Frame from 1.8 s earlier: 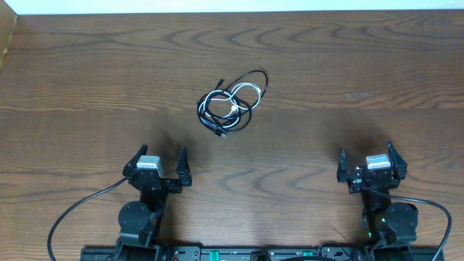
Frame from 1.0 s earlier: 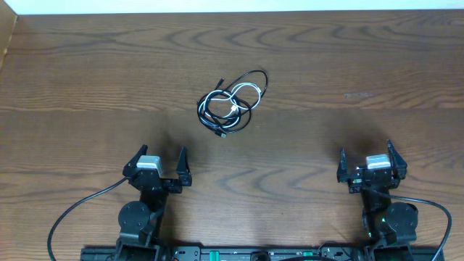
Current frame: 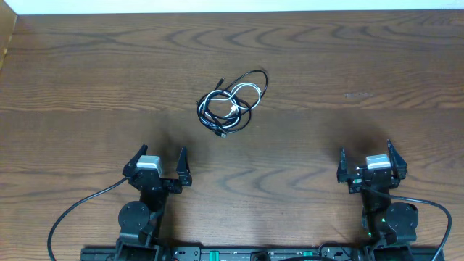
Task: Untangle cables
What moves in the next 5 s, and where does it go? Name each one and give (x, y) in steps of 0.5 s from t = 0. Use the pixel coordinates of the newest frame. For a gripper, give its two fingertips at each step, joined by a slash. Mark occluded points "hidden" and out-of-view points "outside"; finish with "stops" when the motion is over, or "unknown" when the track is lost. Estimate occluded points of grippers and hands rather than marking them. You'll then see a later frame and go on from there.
robot's right gripper: (342, 148)/(384, 142) (328, 153)/(368, 141) (339, 156)/(383, 141) (339, 141)/(379, 136) (312, 135)/(345, 138) (321, 139)/(321, 139) (307, 135)/(307, 135) (278, 134)/(293, 134) (269, 142)/(297, 142) (272, 146)/(301, 145) (273, 146)/(301, 145)

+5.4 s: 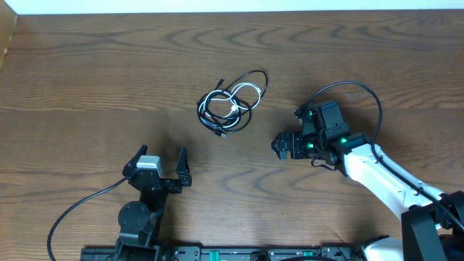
robot's right gripper: (273, 145)/(301, 144) (273, 145)/(301, 144) (273, 145)/(301, 144) (273, 145)/(301, 144) (277, 161)/(306, 161) stops

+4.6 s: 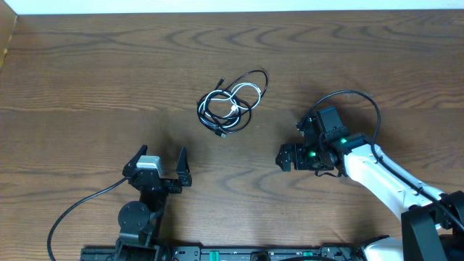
robot's left gripper: (147, 147)/(184, 150) (147, 147)/(184, 150) (147, 147)/(184, 150) (147, 147)/(184, 150) (147, 147)/(184, 150) (147, 147)/(184, 150) (149, 150)/(185, 153) (151, 159)/(189, 163) (173, 142)/(209, 142) (201, 133)/(202, 133) (205, 132)/(206, 132)
robot's right gripper: (277, 161)/(306, 161) (277, 161)/(306, 161) (277, 161)/(306, 161) (277, 161)/(306, 161) (277, 159)/(306, 159) (293, 147)/(326, 146) (273, 121)/(300, 127) (270, 124)/(297, 128) (276, 127)/(284, 128) (276, 129)/(276, 129) (267, 131)/(267, 131)

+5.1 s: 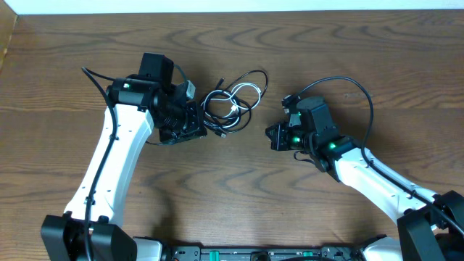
robot's left gripper: (205, 132)/(206, 132) (205, 134)/(206, 134) (205, 133)/(206, 133) (205, 133)/(206, 133) (205, 133)/(206, 132) (205, 132)/(206, 132) (206, 129)/(207, 128) (211, 135)/(215, 134) (212, 130)/(226, 127) (217, 137)/(229, 134) (225, 141)/(234, 139)
robot's right gripper: (266, 131)/(266, 131) (264, 133)/(264, 133) (257, 133)/(270, 132) (250, 133)/(276, 131) stops

